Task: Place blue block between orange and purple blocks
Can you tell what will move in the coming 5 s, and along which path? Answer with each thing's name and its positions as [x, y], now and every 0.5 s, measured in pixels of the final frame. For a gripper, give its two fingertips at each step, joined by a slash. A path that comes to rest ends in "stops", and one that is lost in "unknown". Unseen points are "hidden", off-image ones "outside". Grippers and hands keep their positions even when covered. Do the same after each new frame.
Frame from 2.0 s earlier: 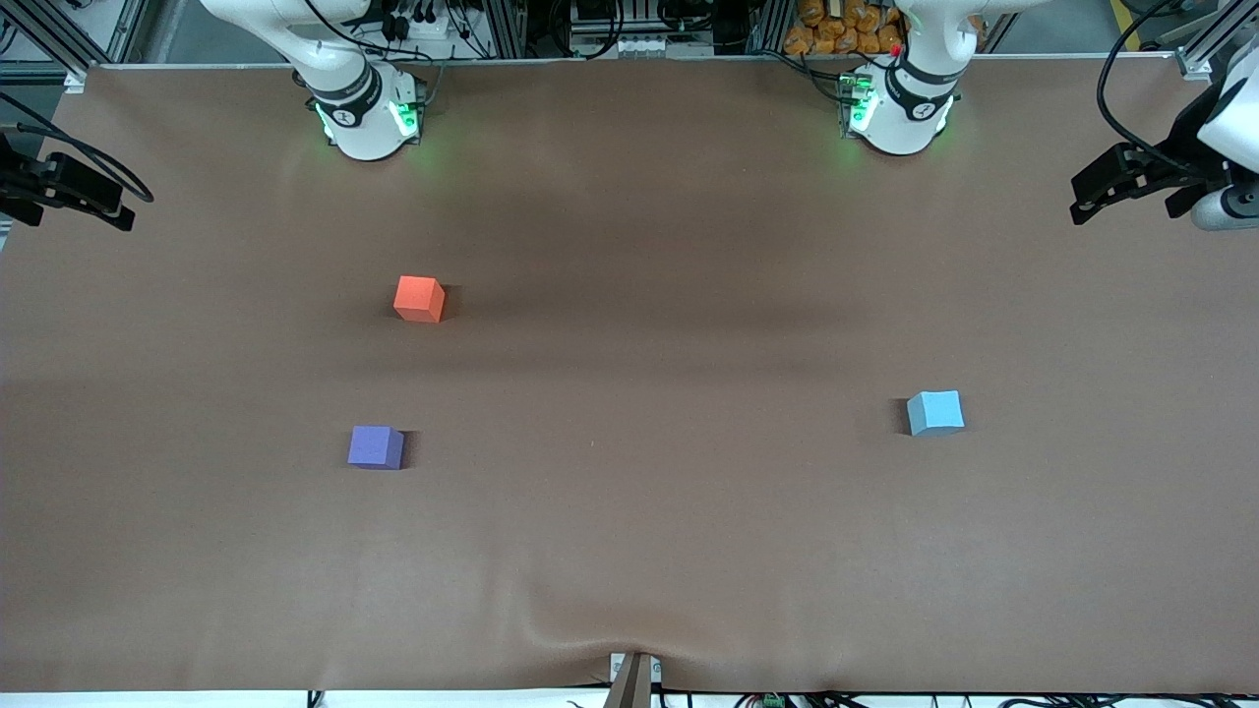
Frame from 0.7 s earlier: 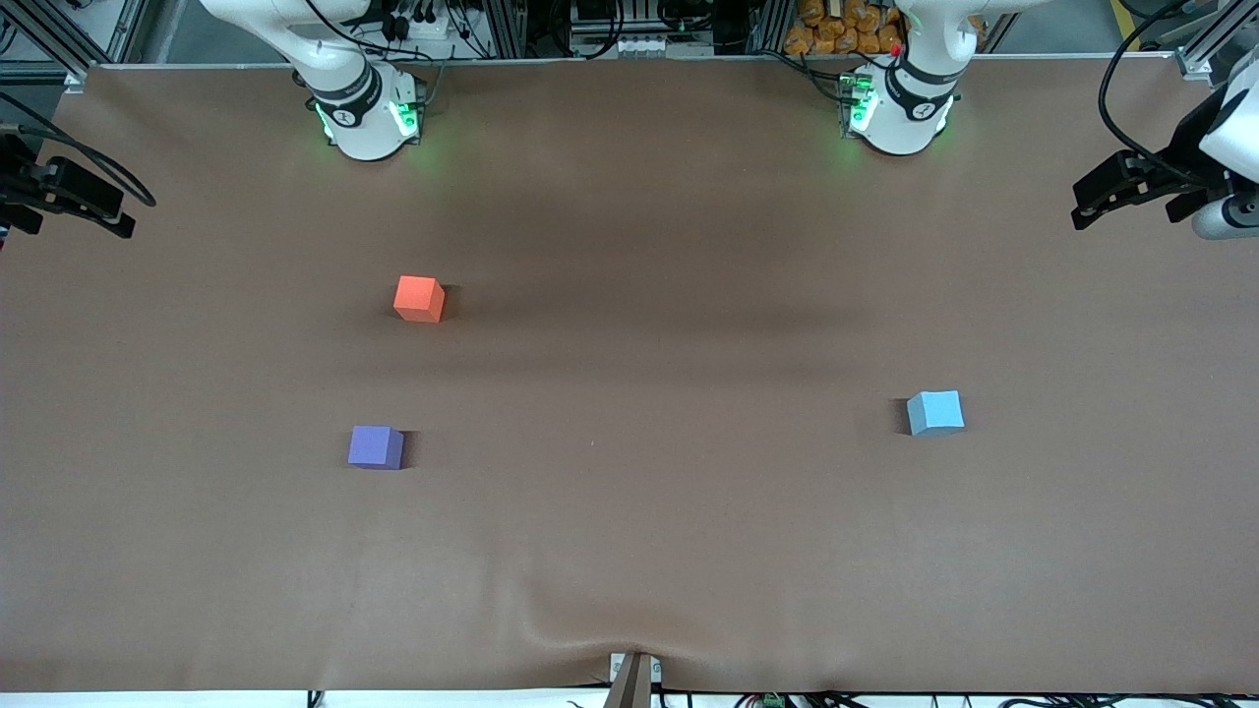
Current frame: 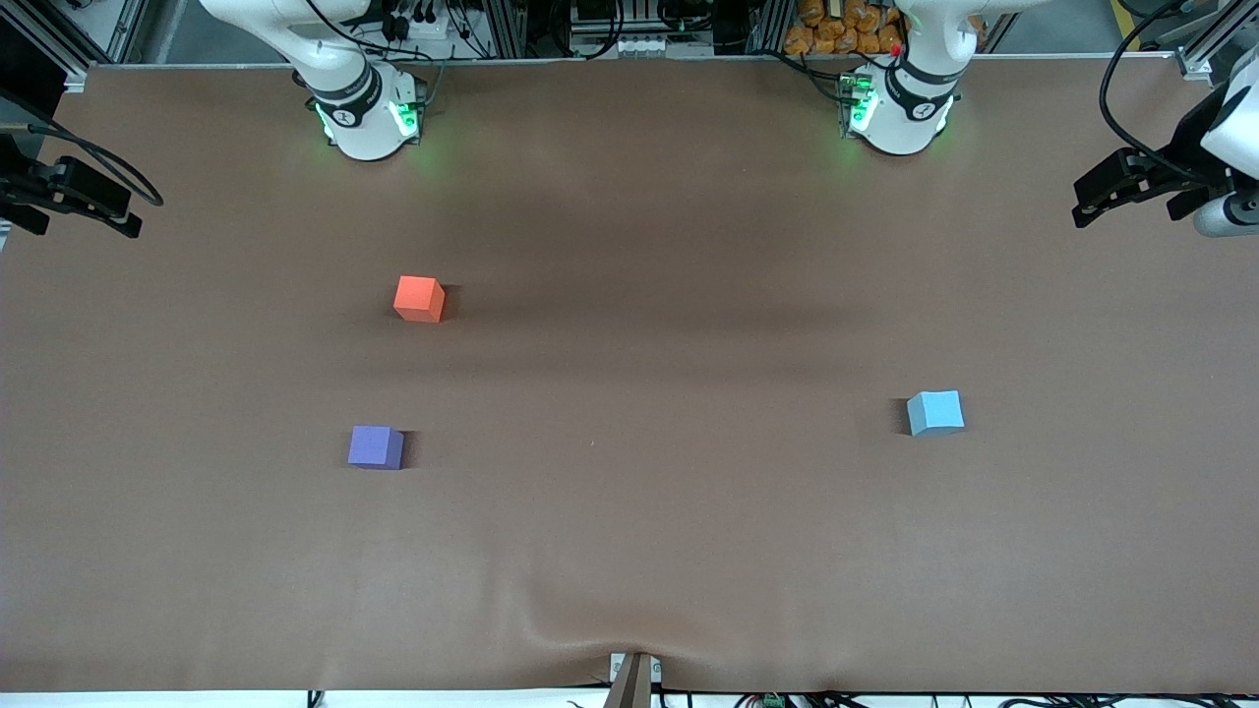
robot's left gripper: [1080, 221]/[1166, 213] [1091, 220]/[1176, 211] [1084, 222]/[1169, 212] [1074, 225]/[1157, 216] [1051, 247]/[1129, 239] [1035, 276]/[1108, 269] [985, 343]/[1048, 337] [956, 386]/[1013, 380] [939, 407]/[992, 402] [928, 413]/[980, 408] [921, 410]/[971, 404]

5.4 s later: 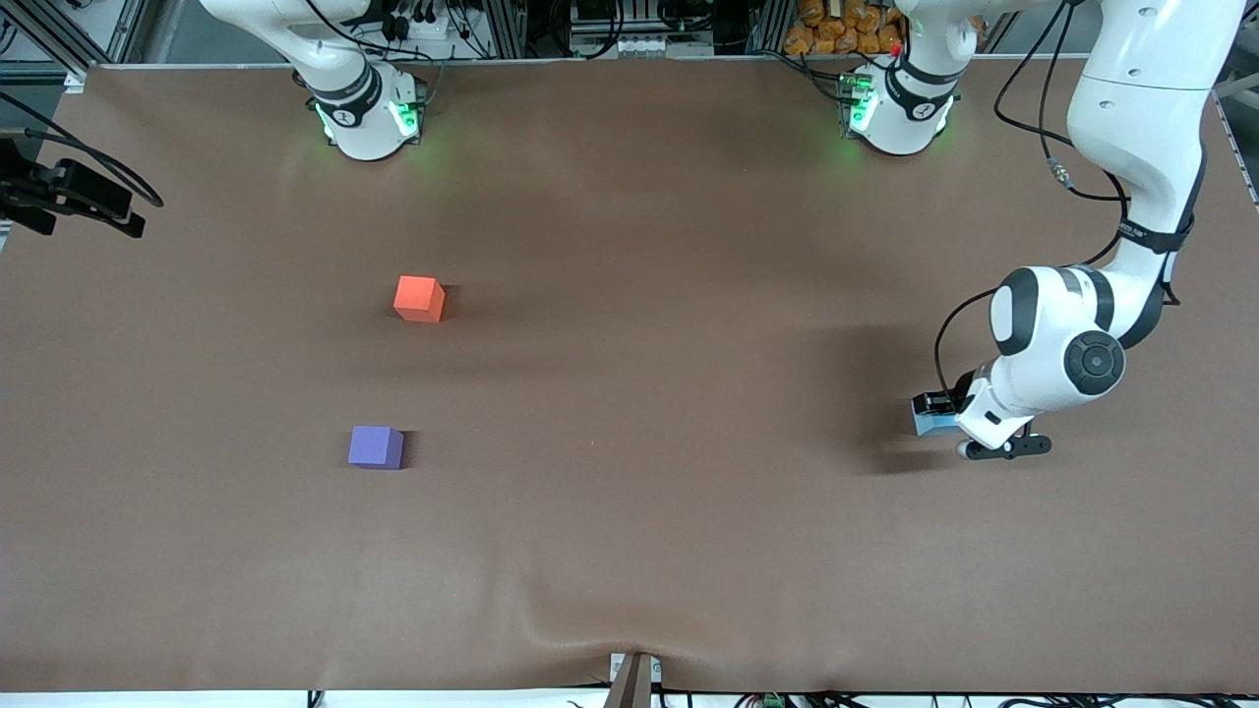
light blue block: [934, 413] [861, 412] [687, 387] hidden hidden hidden [594, 358] [594, 358] [594, 358] [594, 359] [582, 369]
robot's left gripper: [920, 410]/[959, 406] [848, 406]/[880, 409] [663, 365]/[691, 375] [583, 347]/[610, 354] [572, 356]/[624, 367] [717, 348]/[789, 344] [999, 328]/[1077, 310] [1092, 280]/[1167, 256] [1128, 272]/[1207, 254] [1133, 266]/[1216, 251] [1130, 259]/[1213, 246]
robot's right gripper: [56, 227]/[138, 229] [50, 226]/[132, 229] [52, 226]/[133, 229] [53, 225]/[134, 228] [57, 228]/[138, 231] [132, 284]/[204, 286] [301, 364]/[366, 363] [497, 372]/[553, 384] [557, 353]/[608, 363] [564, 354]/[614, 364] [577, 351]/[608, 358]

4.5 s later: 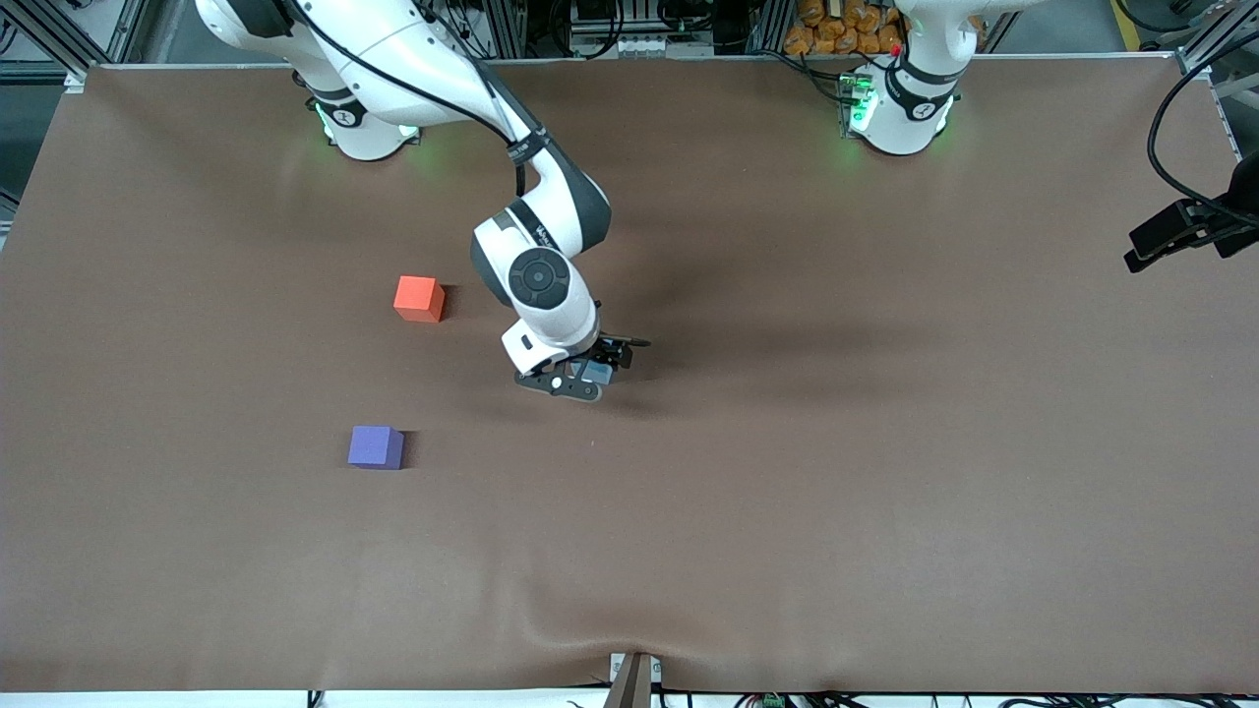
light blue block: [594, 358] [587, 367] [519, 383] [401, 375] [372, 370] [388, 371] stops
robot's left gripper: [1134, 266]/[1216, 251] [1130, 259]/[1213, 246] [1114, 255]/[1197, 244] [1086, 252]/[1170, 244] [1081, 249]/[1163, 242] [1080, 248]/[1162, 242] [1080, 248]/[1162, 242] [1080, 248]/[1162, 241] [1082, 246]/[1165, 240] [1086, 231]/[1170, 224] [1085, 212]/[1169, 205]
robot's right gripper: [563, 355]/[613, 365] [576, 349]/[611, 356] [493, 372]/[522, 380] [382, 364]/[410, 365] [351, 364]/[377, 364] [368, 365]/[394, 364] [372, 364]/[401, 363] [327, 366]/[382, 362] [149, 381]/[217, 381] [90, 302]/[166, 310] [110, 261]/[181, 270]

